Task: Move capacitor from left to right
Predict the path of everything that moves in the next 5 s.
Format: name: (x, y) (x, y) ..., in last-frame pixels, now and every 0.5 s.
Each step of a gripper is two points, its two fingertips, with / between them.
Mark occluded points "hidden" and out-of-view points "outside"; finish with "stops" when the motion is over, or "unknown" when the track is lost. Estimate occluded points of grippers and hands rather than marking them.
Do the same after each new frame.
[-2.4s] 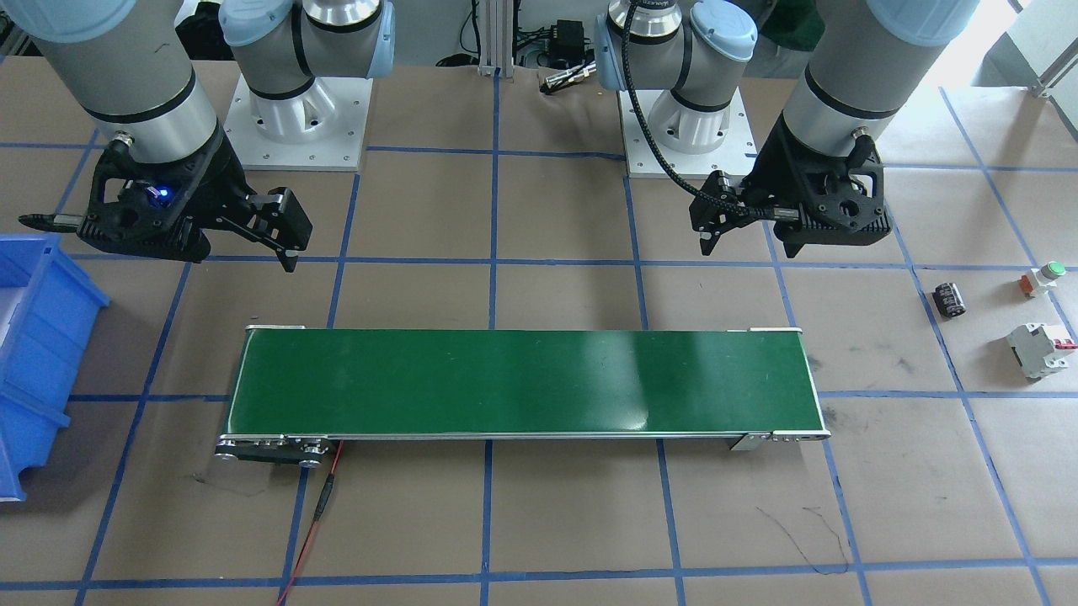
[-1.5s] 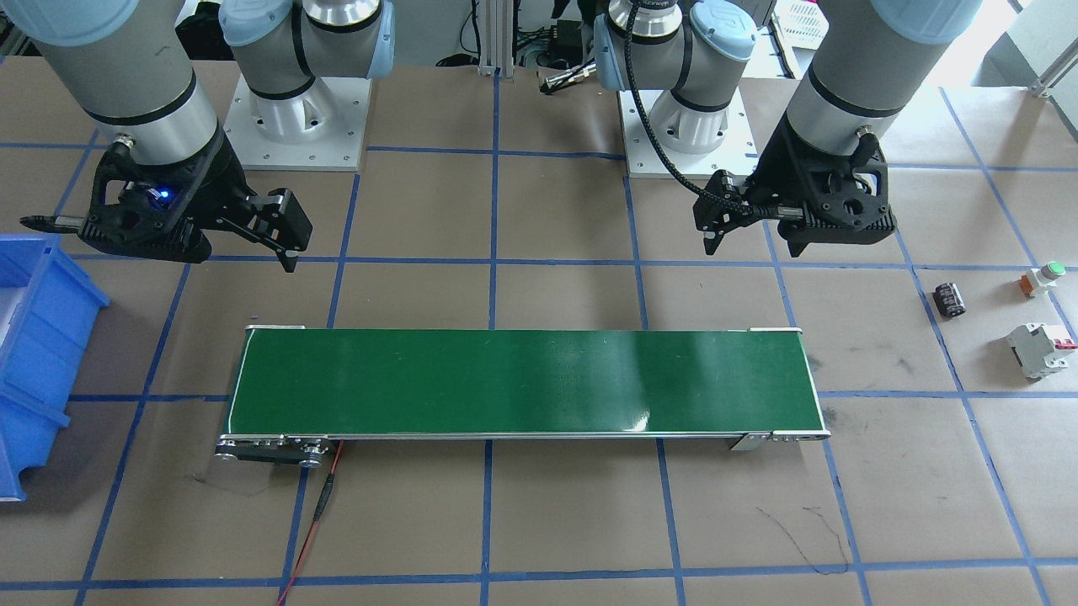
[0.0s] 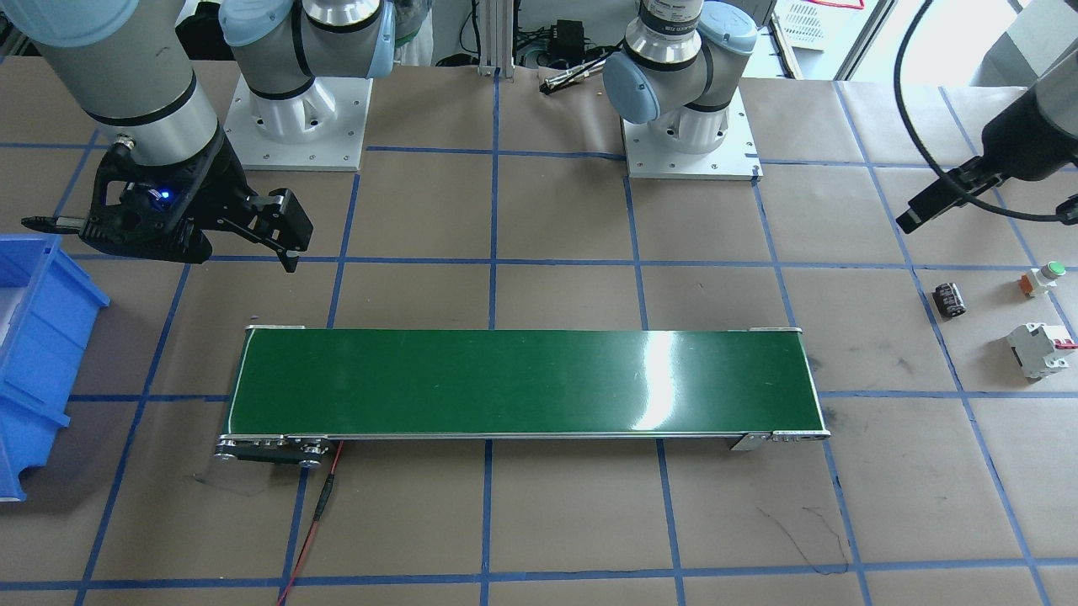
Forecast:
robot's left gripper: (953, 202)/(905, 227) (1020, 166)/(976, 196) (1025, 196)/(976, 212) (996, 234)/(943, 237) (970, 284)/(921, 275) (993, 297)/(940, 288) (1001, 289)/(950, 285) (996, 289)/(950, 288) (985, 300)/(942, 299) (979, 306)/(939, 304) (972, 306)/(937, 305)

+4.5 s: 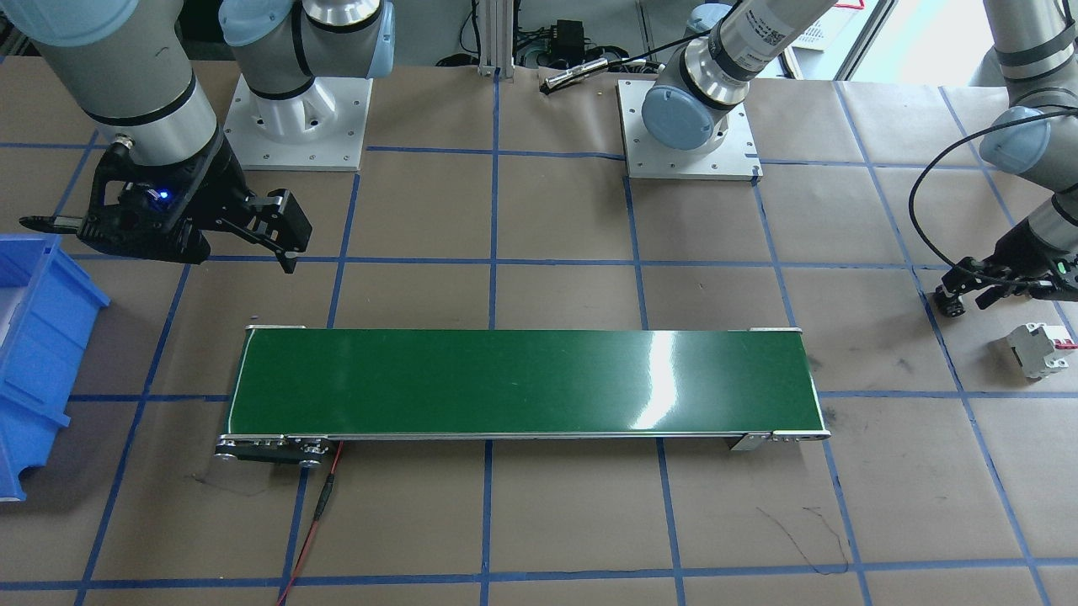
robot's left gripper: (979, 306)/(939, 304) (973, 306)/(938, 305) (941, 303)/(908, 303) (938, 302)/(903, 302) (953, 283)/(914, 286) (954, 286)/(916, 287) (989, 285)/(946, 288) (984, 292)/(946, 298) (980, 301)/(942, 307) (969, 306)/(939, 310) (965, 309)/(937, 313)

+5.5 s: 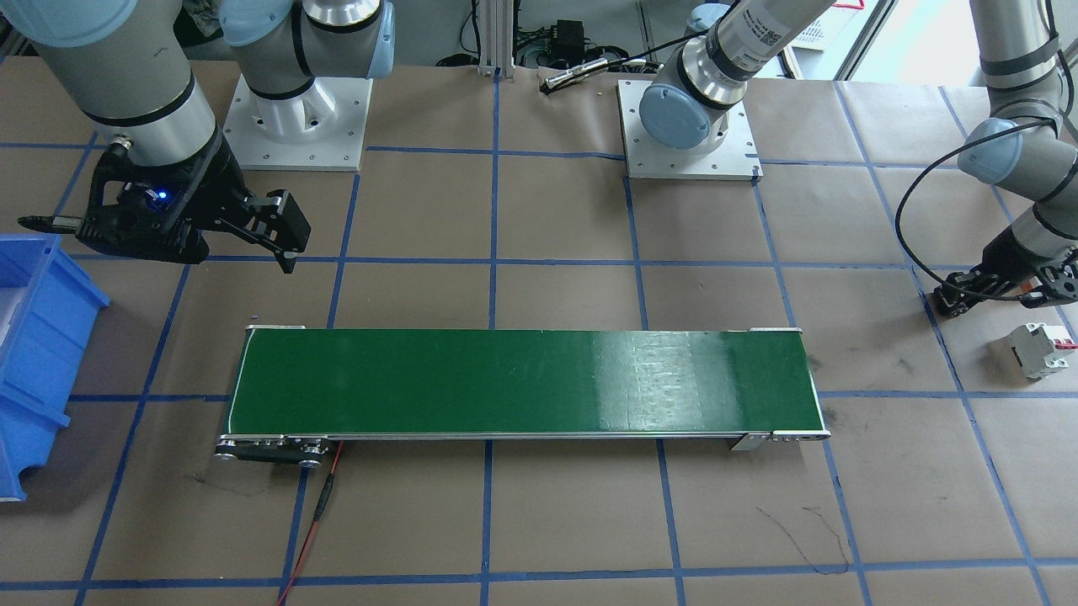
black cylindrical capacitor: (948, 300) (950, 297) (952, 294) (913, 306) (844, 325) (801, 339) (775, 352) (757, 363) (757, 368) (758, 373) (741, 374)
robot's left gripper: (958, 310)/(940, 313) (961, 310)/(945, 312) (973, 300)/(953, 302) (929, 316)/(904, 316) (861, 333)/(836, 332) (788, 354)/(764, 352) (760, 367)/(737, 364) (768, 377)/(745, 374) (769, 383)/(746, 381) stops

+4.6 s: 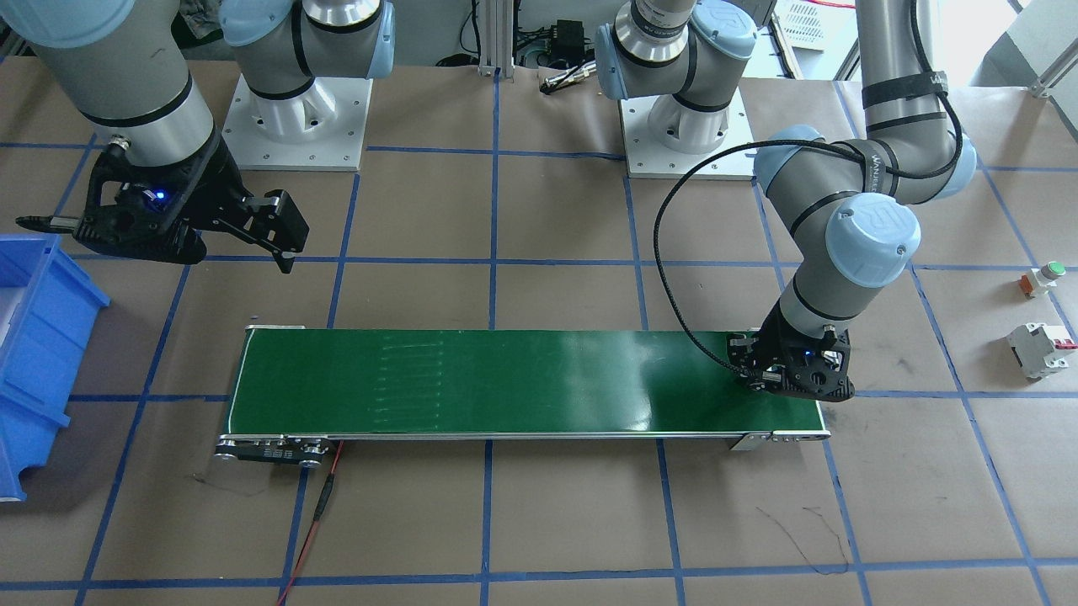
black cylindrical capacitor: (758, 374) (738, 374) (717, 374) (690, 373) (652, 372) (636, 374) (606, 374) (576, 374) (545, 374) (513, 374) (485, 374)
robot's left gripper: (768, 385)/(745, 383) (771, 389)/(744, 386) (811, 393)/(748, 388) (874, 407)/(798, 402) (911, 403)/(826, 398) (936, 389)/(846, 386) (945, 369)/(853, 372) (882, 318)/(800, 322) (826, 296)/(749, 297) (835, 289)/(756, 292) (835, 287)/(756, 290)
robot's right gripper: (286, 266)/(204, 256) (286, 266)/(204, 256) (286, 266)/(203, 256) (283, 266)/(201, 257) (287, 265)/(205, 255) (299, 269)/(221, 261) (318, 300)/(244, 297) (345, 335)/(279, 336) (336, 356)/(274, 359) (340, 353)/(279, 356) (343, 353)/(283, 356)

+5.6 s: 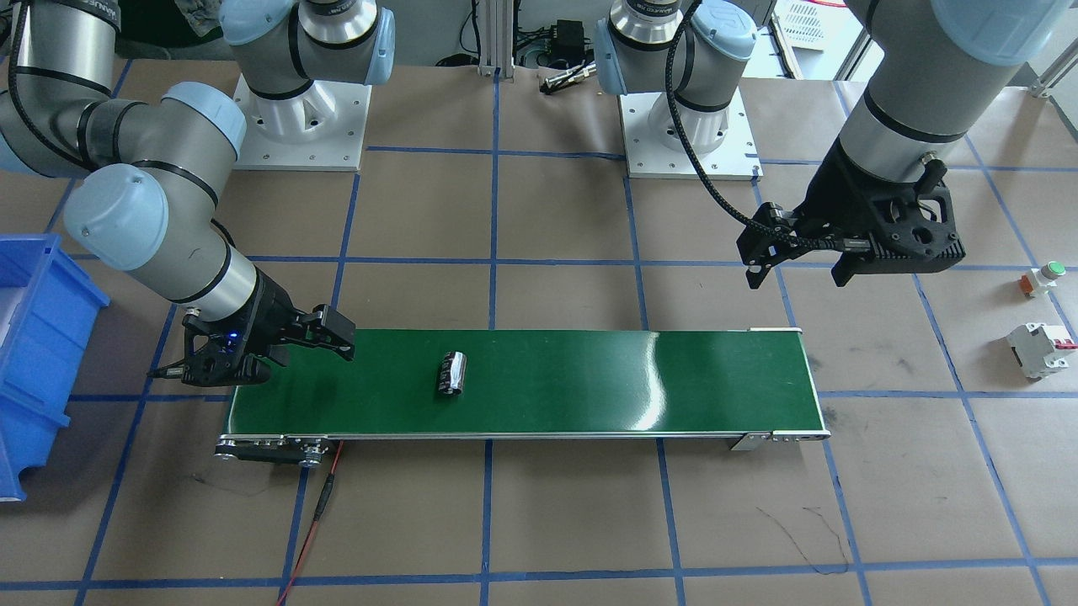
black cylindrical capacitor: (451, 374) (423, 374) (394, 374) (365, 374) (335, 374) (311, 374) (283, 368) (243, 359) (103, 339) (28, 314) hidden
robot's right gripper: (350, 353)/(291, 357) (347, 352)/(288, 357) (346, 352)/(287, 356) (346, 353)/(289, 357) (347, 360)/(290, 363) (341, 373)/(296, 375) (330, 360)/(309, 361) (265, 359)/(240, 358) (132, 338)/(104, 338) (38, 317)/(10, 317) outside

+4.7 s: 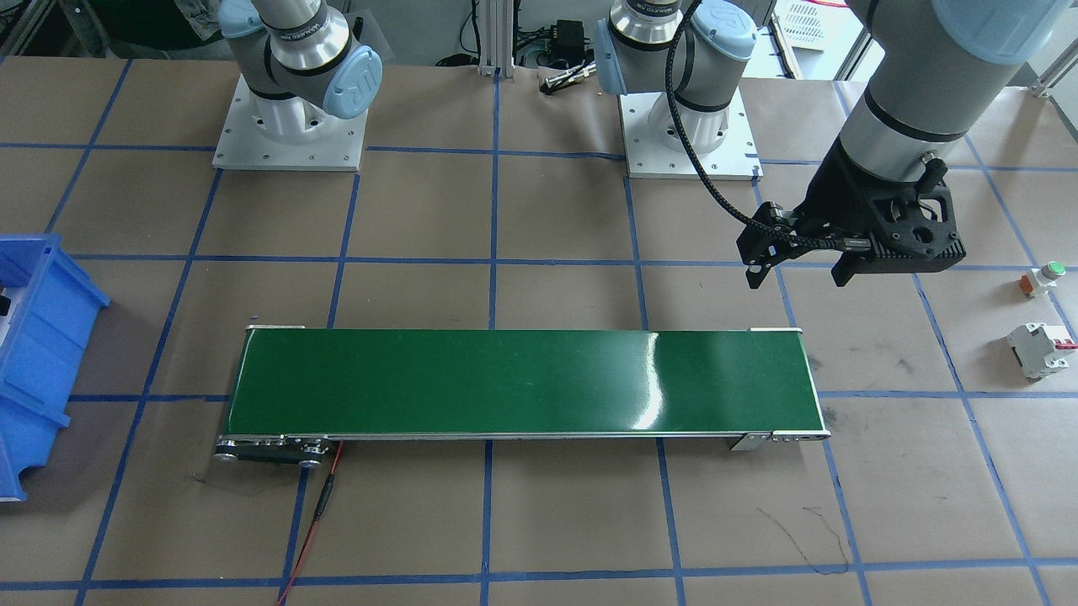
robot's right gripper: (7, 307)/outside (2, 311)/outside (5, 332)/outside (3, 359)/outside (5, 369)/outside outside outside outside (97, 265)/(18, 267) (182, 254)/(102, 257) (245, 241)/(164, 241)

